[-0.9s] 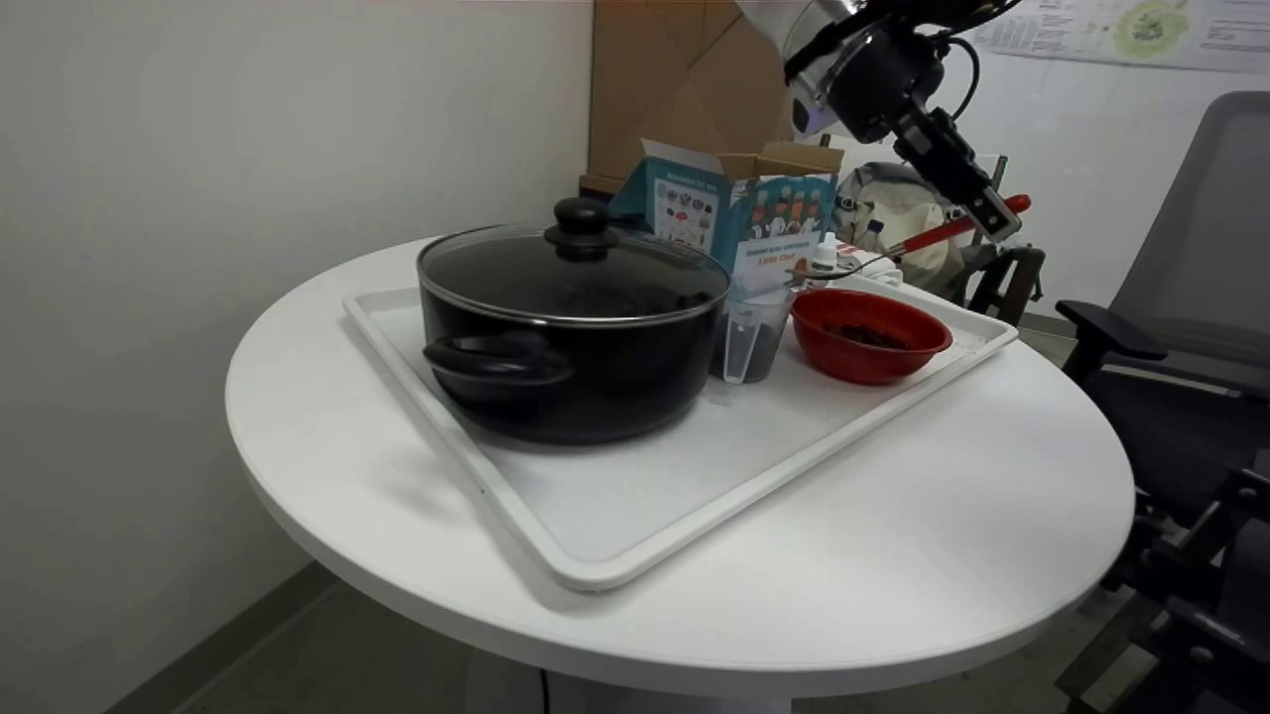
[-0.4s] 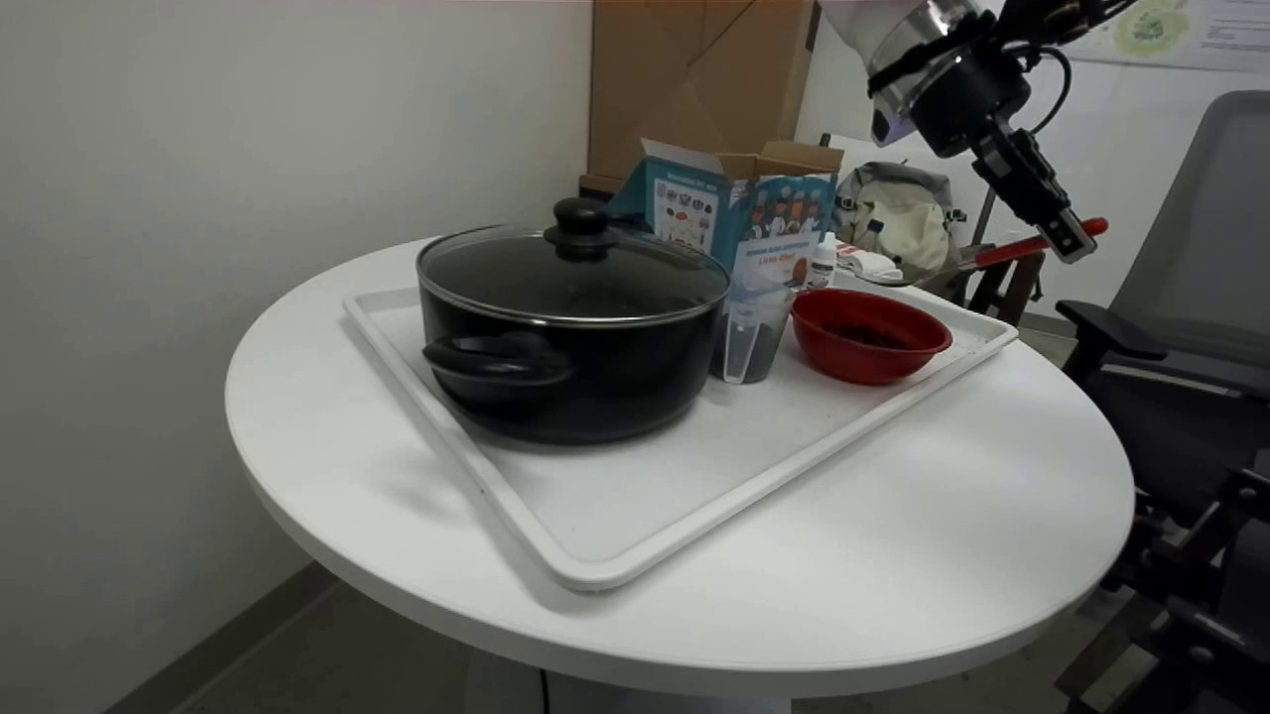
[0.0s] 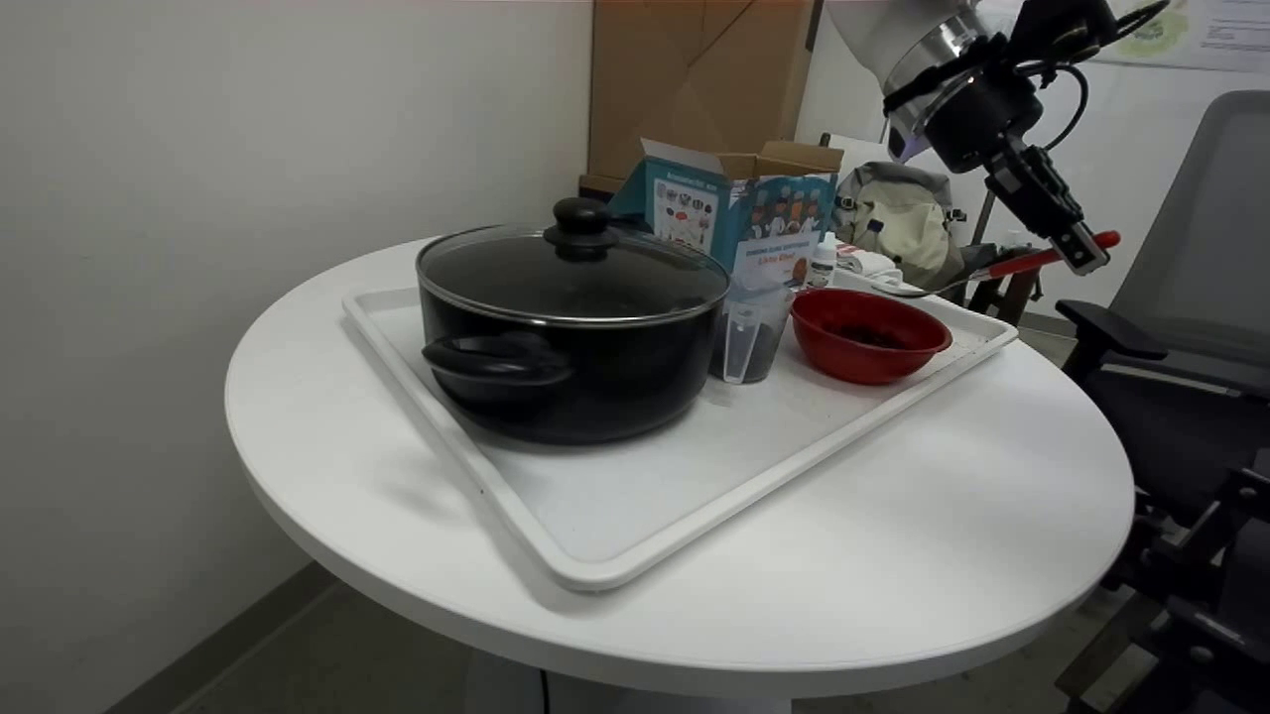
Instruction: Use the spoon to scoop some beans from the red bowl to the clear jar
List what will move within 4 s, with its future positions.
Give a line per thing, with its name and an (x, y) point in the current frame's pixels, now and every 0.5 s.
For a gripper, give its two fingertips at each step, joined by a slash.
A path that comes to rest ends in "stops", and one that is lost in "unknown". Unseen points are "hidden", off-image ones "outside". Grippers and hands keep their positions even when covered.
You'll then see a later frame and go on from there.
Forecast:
metal spoon with red handle: (998, 270) (964, 306) (933, 313) (927, 321) (923, 328) stops
gripper: (1098, 270)/(1094, 272) (1060, 305)/(1056, 309) (1021, 312)/(1016, 316) (1003, 319)/(998, 324) (997, 333)/(992, 338) (987, 323)/(973, 338) (958, 284)/(938, 302) (984, 263)/(966, 283) (1056, 220)/(1054, 241)

